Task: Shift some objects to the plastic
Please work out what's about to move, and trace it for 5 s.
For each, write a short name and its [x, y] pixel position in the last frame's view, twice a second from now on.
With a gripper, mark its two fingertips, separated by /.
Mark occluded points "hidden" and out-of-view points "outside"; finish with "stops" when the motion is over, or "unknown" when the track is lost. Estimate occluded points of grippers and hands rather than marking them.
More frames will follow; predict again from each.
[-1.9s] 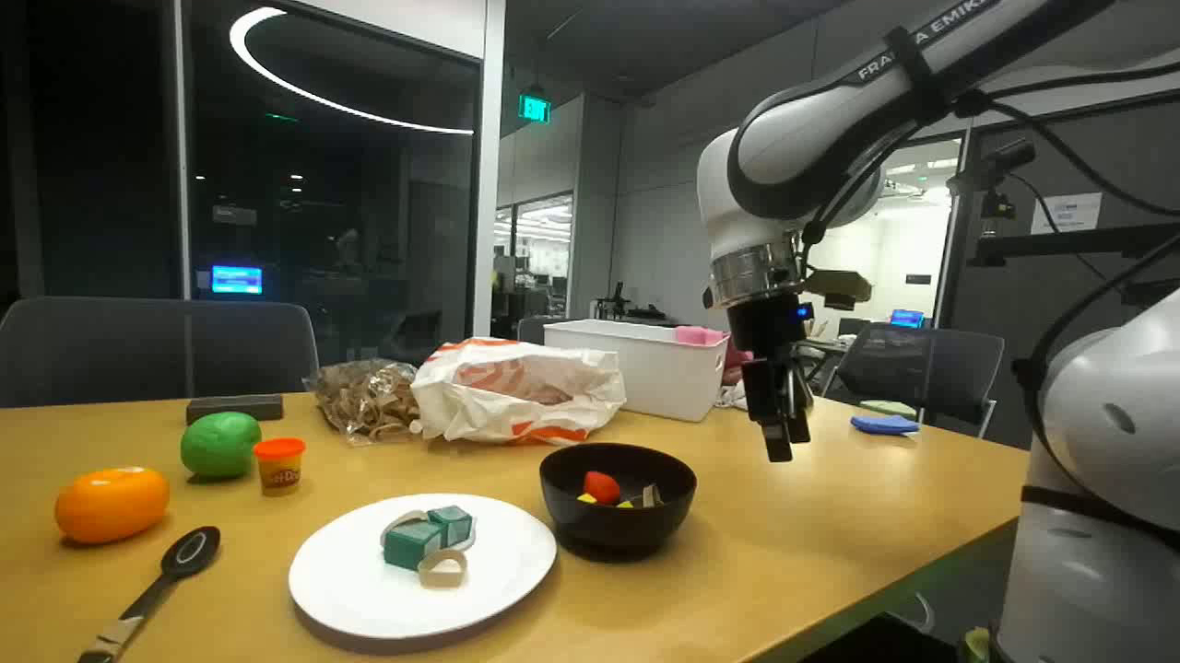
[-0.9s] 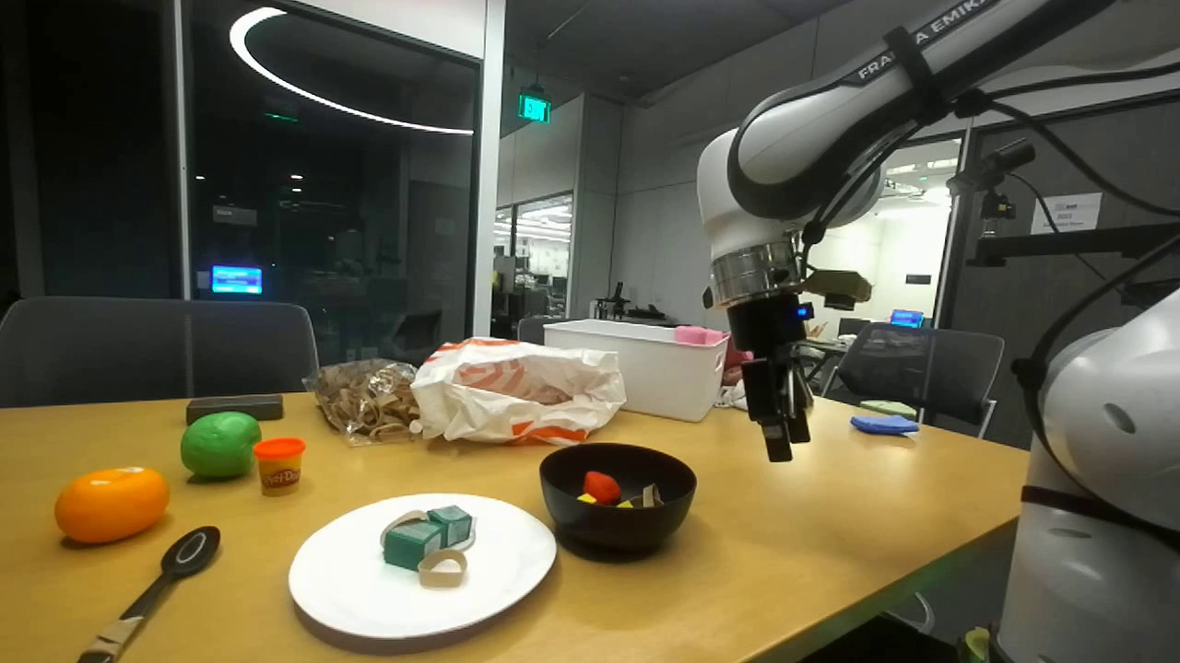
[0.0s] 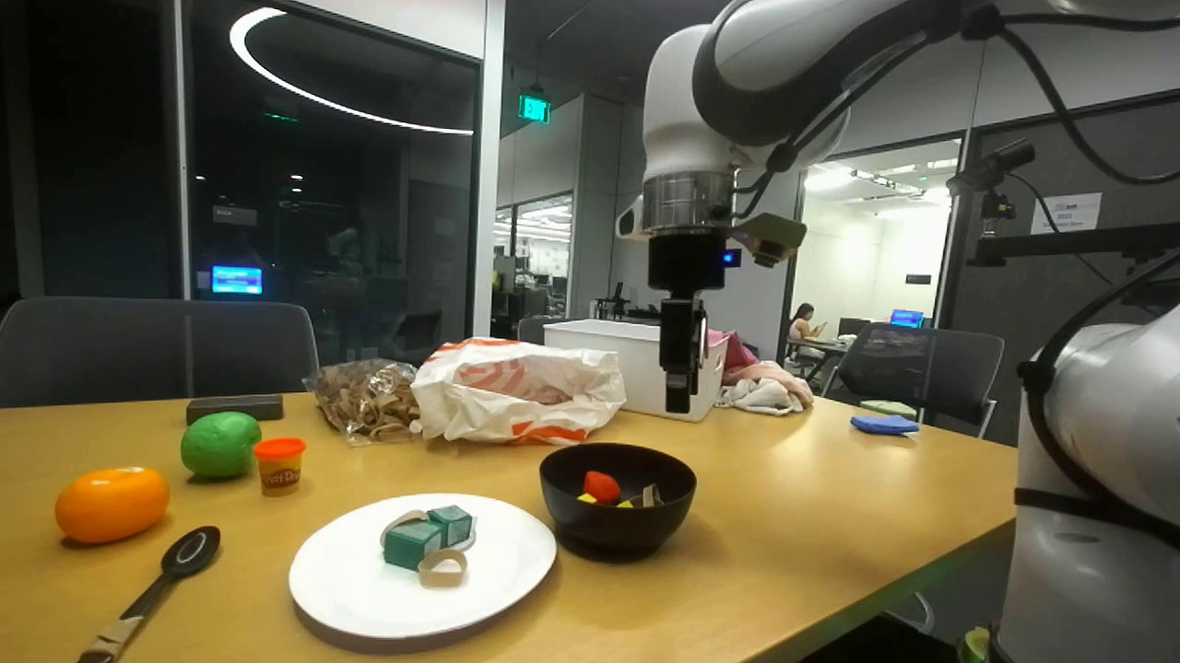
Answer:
small Play-Doh tub with orange lid: [280, 464] [280, 464] [280, 464] [280, 464] [280, 464] [280, 464] [280, 464] [284, 464] [286, 464] [292, 453] [271, 359]
gripper: [687, 394]/[679, 412] [587, 408]/[580, 437] [438, 450]/[414, 488] [346, 447]/[307, 487] [333, 451]/[291, 493] [262, 426]/[214, 470] [266, 396]/[219, 436] [305, 416]/[254, 451] [312, 439]/[258, 466] [309, 445]/[276, 459] [274, 343]/[237, 351]

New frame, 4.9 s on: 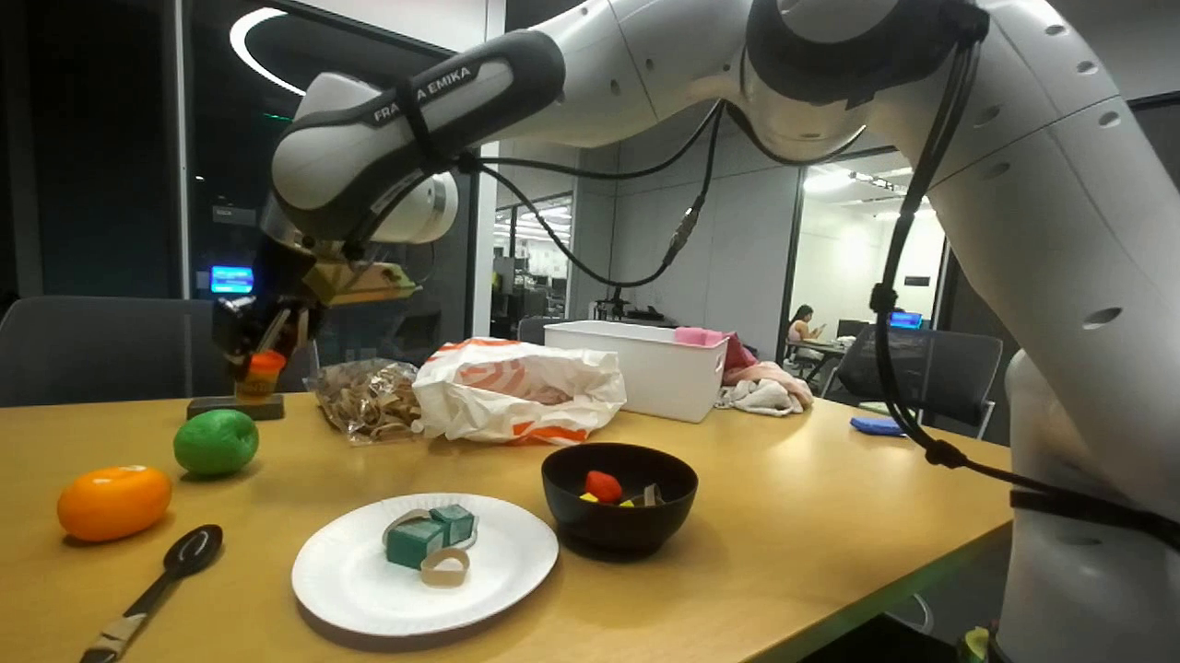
small Play-Doh tub with orange lid: [260, 376] [341, 248] [440, 274] [499, 315] [529, 349] [538, 371] [537, 395] [554, 401] stops
gripper: [275, 367]/[239, 376] [348, 238]/[315, 242] [459, 257]/[430, 264] [513, 317]/[486, 324] [547, 344]/[521, 352] [552, 367]/[526, 375] [552, 374]/[523, 381] [543, 350]/[497, 359] [451, 342]/[397, 352] [353, 403]/[293, 430] [262, 432]/[193, 462]

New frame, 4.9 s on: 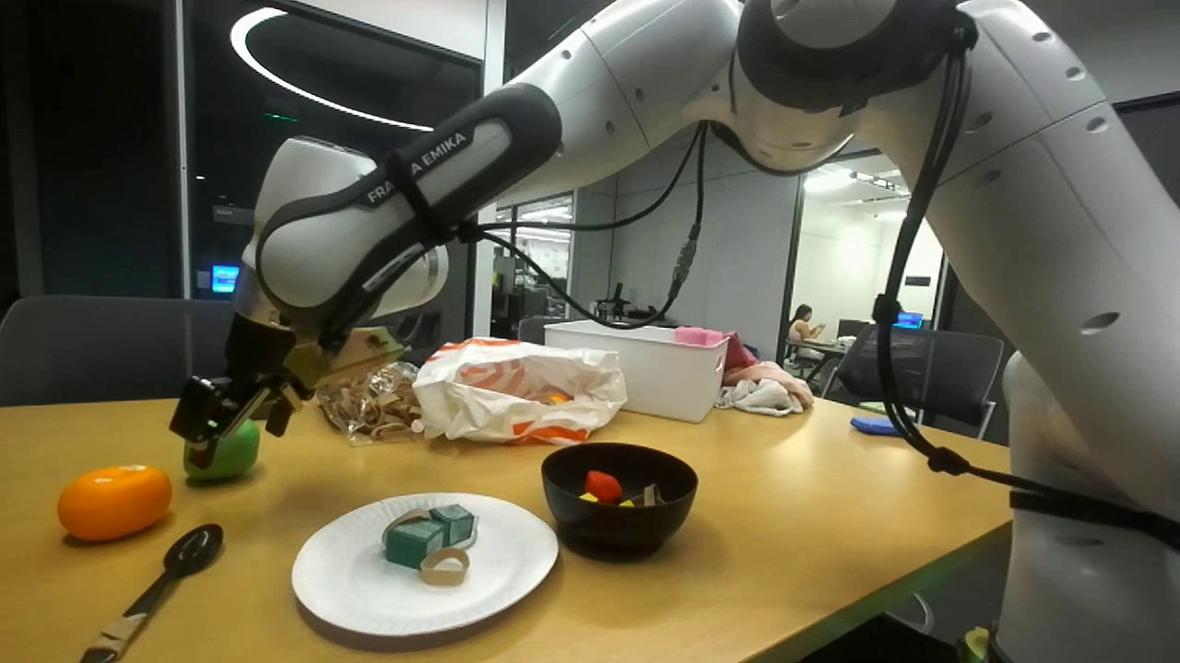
green toy lime: [221, 449] [196, 447] [168, 447] [139, 450] [122, 452] [130, 432] [161, 384] [320, 278] [457, 285] [511, 313] [532, 338]
gripper: [272, 432]/[204, 463] [234, 433]/[170, 467] [215, 434]/[152, 470] [191, 442]/[125, 478] [171, 434]/[104, 472] [154, 439]/[99, 470] [193, 379]/[143, 405] [342, 265]/[300, 279] [489, 274]/[453, 287] [539, 310]/[502, 325] [555, 333]/[519, 348]

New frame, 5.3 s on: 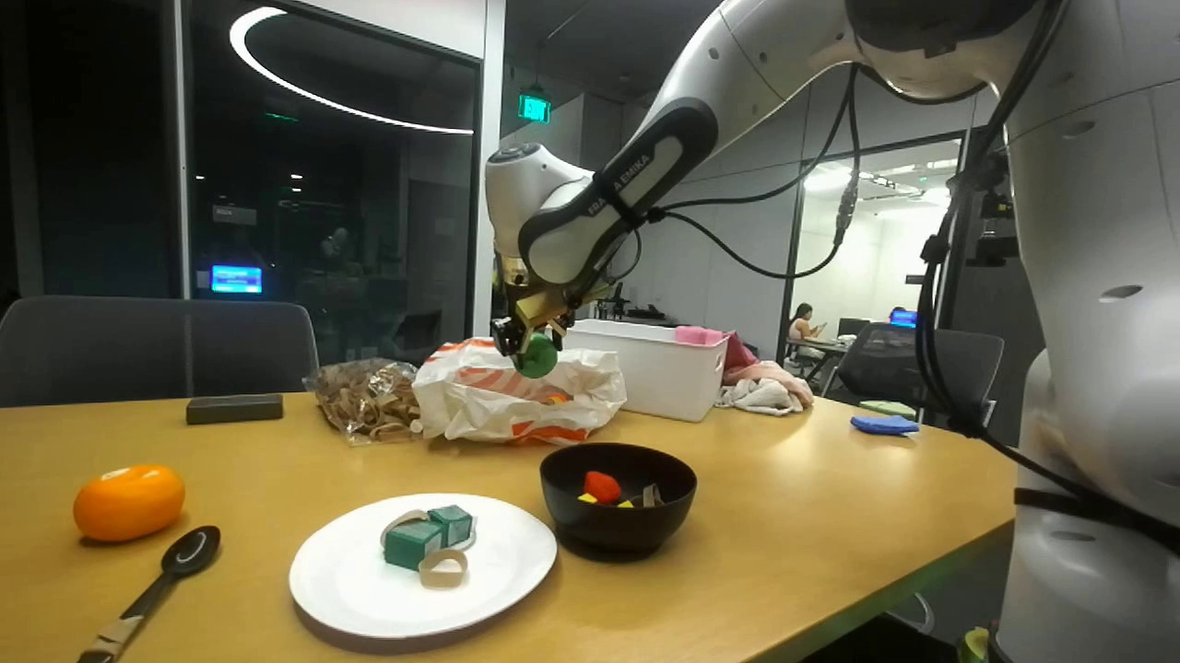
green toy lime: [535, 355] [528, 368] [516, 382] [504, 397] stops
orange toy fruit: [131, 501] [131, 501] [131, 501] [131, 501] [131, 501] [131, 501] [131, 501] [119, 505] [99, 511] [88, 513] [144, 481]
gripper: [555, 348]/[521, 365] [548, 360]/[514, 375] [549, 359]/[506, 374] [525, 348]/[481, 362] [420, 349]/[364, 362] [310, 413]/[240, 431] [202, 456]/[131, 482] [178, 471]/[131, 508] [153, 483]/[110, 529] [126, 496]/[88, 536] [150, 449]/[112, 482]

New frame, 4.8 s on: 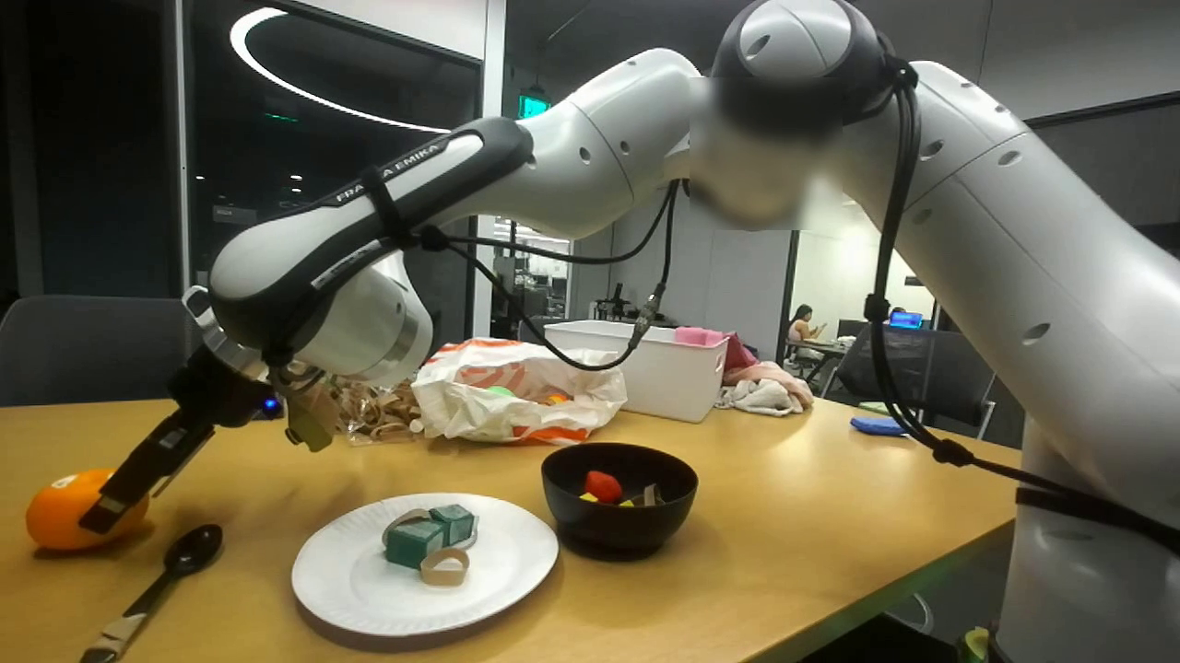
orange toy fruit: [87, 510] [230, 437] [373, 364] [508, 298] [519, 317] [531, 336] [546, 352] [540, 360] [538, 367] [533, 385] [516, 392]
gripper: [132, 489]/[95, 526] [228, 344]/[191, 365] [398, 269]/[368, 279] [531, 295]/[504, 307] [538, 317]/[510, 334] [543, 326]/[513, 348] [563, 339]/[535, 361] [557, 348]/[529, 369] [555, 359]/[527, 378] [556, 350]/[519, 373] [545, 340]/[505, 361]

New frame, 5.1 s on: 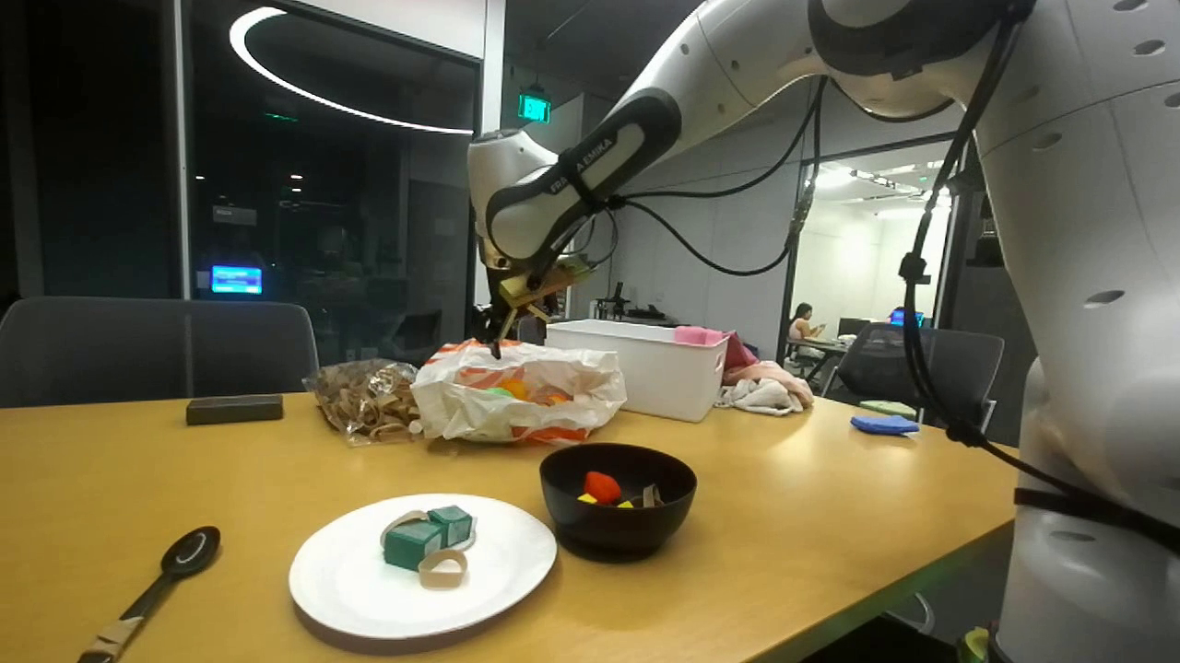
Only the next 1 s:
orange toy fruit: [511, 392] [487, 383] [487, 383]
gripper: [540, 335]/[498, 355] [545, 316]/[499, 336] [546, 310]/[496, 328]

